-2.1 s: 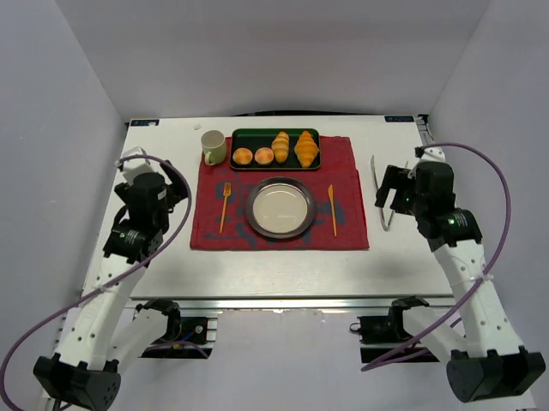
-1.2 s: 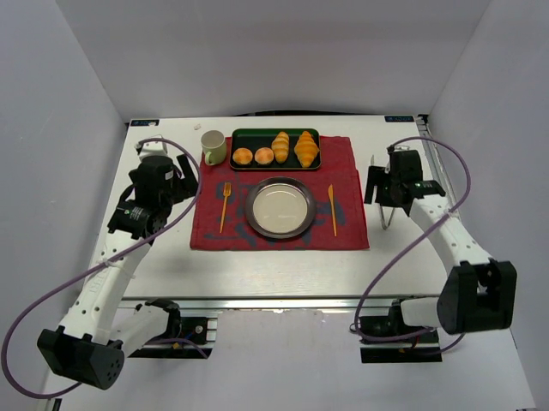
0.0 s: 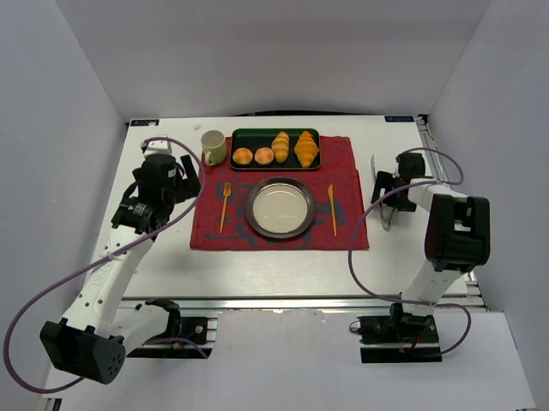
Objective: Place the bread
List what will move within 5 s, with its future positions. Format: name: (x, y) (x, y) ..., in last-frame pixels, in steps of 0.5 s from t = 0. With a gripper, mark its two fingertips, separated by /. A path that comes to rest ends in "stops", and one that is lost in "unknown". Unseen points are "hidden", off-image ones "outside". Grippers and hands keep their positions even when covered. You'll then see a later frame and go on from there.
metal tongs: (388, 193) (389, 193) (372, 172) (348, 162) (323, 159) (317, 160) (318, 159) (317, 146) (302, 215) (299, 227) (297, 222)
large croissant: (306, 149) (306, 149) (306, 149) (306, 149) (306, 149) (306, 149) (306, 144) (300, 127) (278, 200) (278, 210) (279, 207)
robot's right gripper: (375, 203)/(399, 209) (383, 203)/(394, 206) (373, 185)/(384, 186) (337, 155)/(348, 154) (318, 165)/(330, 164) (318, 172)/(325, 171) (320, 173)/(323, 173) (321, 150)/(325, 150) (307, 237)/(311, 236) (304, 239)/(308, 237) (297, 237)/(312, 232)

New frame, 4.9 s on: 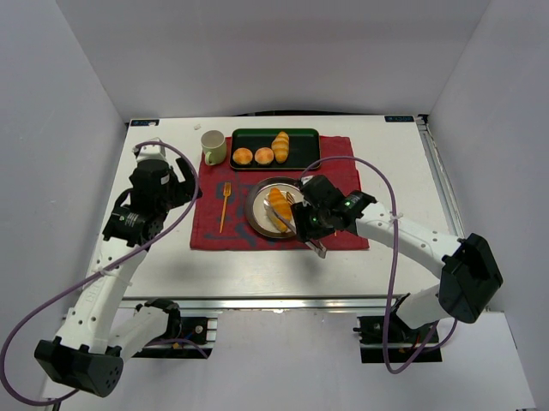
metal tongs: (298, 225) (296, 216) (297, 213) (296, 220) (298, 240) (303, 248) (304, 248) (304, 248) (304, 248) (304, 248) (307, 239)
robot's right gripper: (298, 238)/(312, 234) (298, 228)/(309, 226) (299, 225)/(310, 222) (298, 231)/(309, 228) (292, 231)/(313, 226) (293, 235)/(317, 228) (307, 260)/(330, 250) (301, 264)/(321, 253) (299, 266)/(320, 255) (303, 263)/(315, 258) (305, 252)/(315, 247)

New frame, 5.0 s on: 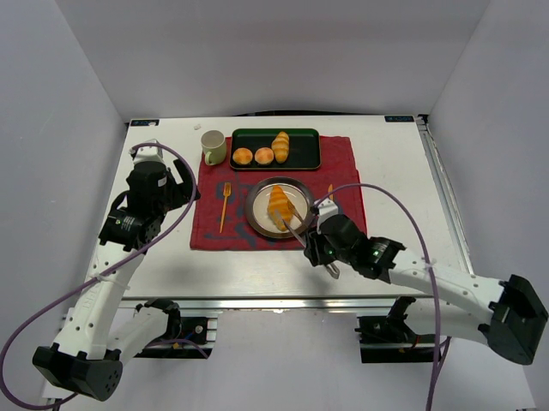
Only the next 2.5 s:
metal tongs: (307, 240) (321, 224) (387, 186) (390, 178) (389, 188) (386, 192)
robot's right gripper: (305, 252)/(315, 247) (316, 236)/(326, 234) (378, 193)/(388, 195) (383, 186)/(393, 188) (379, 198)/(392, 201) (374, 197)/(397, 203)

